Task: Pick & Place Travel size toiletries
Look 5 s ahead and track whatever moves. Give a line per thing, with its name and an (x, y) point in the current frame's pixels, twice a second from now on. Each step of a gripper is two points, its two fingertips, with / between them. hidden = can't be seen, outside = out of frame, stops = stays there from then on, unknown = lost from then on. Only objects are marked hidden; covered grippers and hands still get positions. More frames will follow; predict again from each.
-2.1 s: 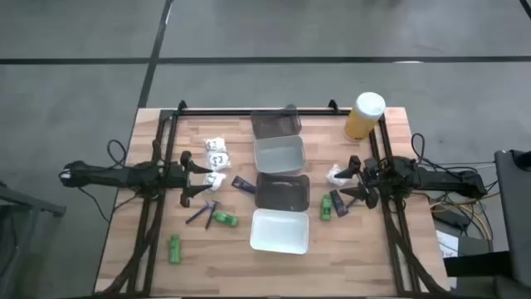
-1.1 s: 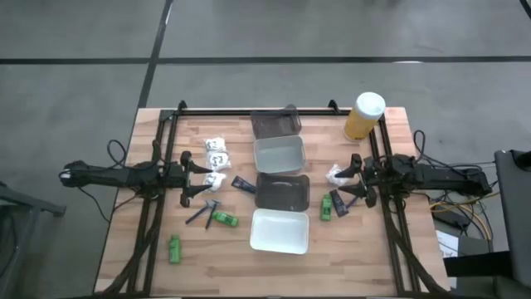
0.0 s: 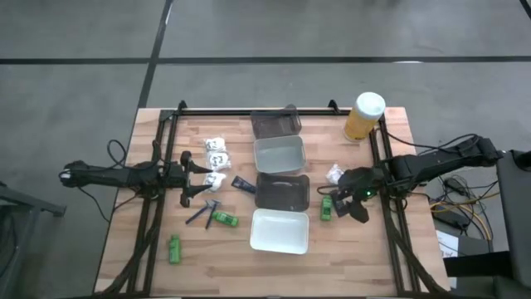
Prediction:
robot's right gripper: (338, 212)/(337, 202) (346, 215)/(344, 203) (348, 215)/(346, 205) (350, 208)/(350, 199) (351, 207)/(351, 202) (350, 205)/(350, 204) (348, 205)/(348, 204) (346, 205)/(346, 204) (331, 202)/(331, 202) (319, 196)/(319, 195) (309, 191)/(309, 190)

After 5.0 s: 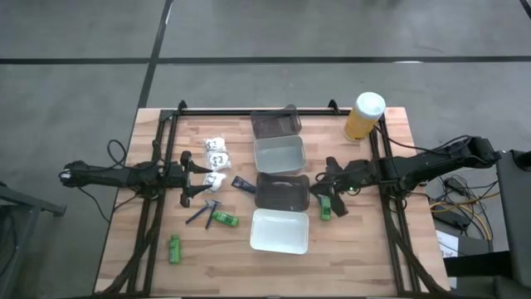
dark disposable razor: hidden (309, 178) (302, 159) (296, 158) (292, 167) (288, 176) (291, 203) (292, 227) (287, 235) hidden hidden
robot's right gripper: (309, 191)/(309, 190) (304, 172)/(304, 171) (298, 151)/(298, 150) (291, 140)/(292, 140) (289, 145)/(290, 144) (286, 170)/(286, 169) (290, 203)/(290, 202) (289, 229)/(288, 228) (284, 240)/(284, 239) (286, 242)/(284, 239) (288, 242)/(284, 236)

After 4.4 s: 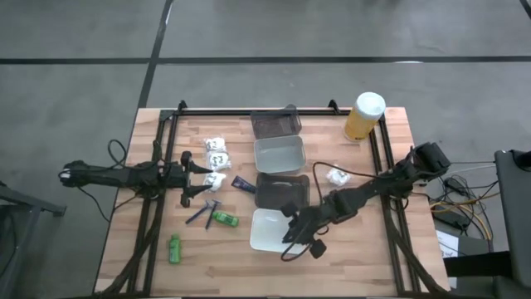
robot's right gripper: (286, 242)/(284, 239) (288, 242)/(284, 237) (292, 239)/(287, 231) (304, 230)/(298, 220) (312, 224)/(310, 217) (319, 225)/(319, 221) (331, 212)/(331, 209) (334, 201)/(337, 197) (336, 195)/(340, 190) stops

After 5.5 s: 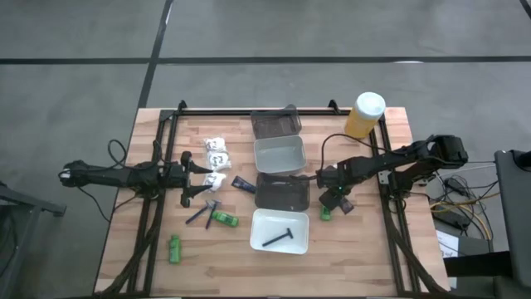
dark blue toiletry tube: (343, 202) (344, 201) (340, 199) (331, 192) (323, 185) (310, 177) (300, 162) (289, 139) (278, 123) (276, 115) (275, 115)
robot's left gripper: (214, 174)/(214, 187) (214, 174)/(214, 187) (214, 174)/(214, 187) (214, 174)/(214, 187) (214, 173)/(214, 187) (214, 170)/(214, 184) (215, 159)/(218, 174) (236, 148)/(242, 163) (254, 133)/(263, 147) (260, 124)/(270, 138) (265, 124)/(275, 137)
robot's right gripper: (333, 197)/(337, 192) (334, 197)/(338, 193) (331, 193)/(334, 189) (322, 189)/(325, 184) (315, 187)/(318, 182) (303, 173)/(305, 169) (298, 156)/(300, 152) (290, 132)/(292, 128) (281, 115)/(282, 111) (274, 107)/(276, 102) (272, 106)/(274, 100)

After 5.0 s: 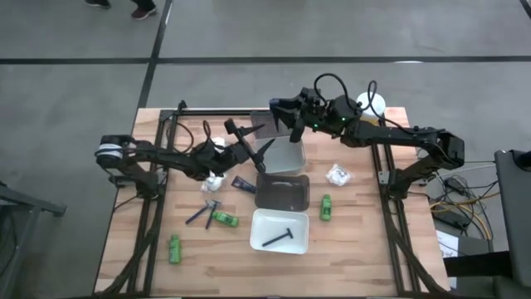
robot's left gripper: (265, 124)/(275, 137) (273, 119)/(283, 132) (269, 116)/(278, 125) (270, 113)/(278, 121) (270, 108)/(276, 114) (270, 108)/(272, 109) (274, 112)/(274, 113) (273, 123)/(273, 123) (262, 122)/(262, 122) (253, 127)/(253, 127) (254, 139)/(254, 139)
robot's right gripper: (272, 106)/(274, 100) (273, 102)/(274, 97) (273, 100)/(275, 95) (274, 99)/(276, 95) (274, 101)/(275, 96) (272, 104)/(274, 99) (273, 115)/(276, 107) (293, 121)/(299, 108) (300, 133)/(306, 120) (307, 139)/(311, 129) (313, 146)/(316, 138)

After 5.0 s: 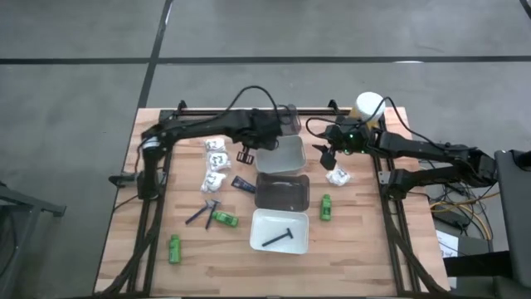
robot's left gripper: (254, 139)/(254, 139) (254, 139)/(254, 140) (259, 136)/(259, 136) (259, 138)/(259, 138) (257, 140)/(257, 140) (261, 138)/(257, 138) (261, 135)/(257, 137) (250, 135)/(247, 139) (236, 138)/(235, 143) (229, 151)/(229, 156) (220, 165)/(220, 170)

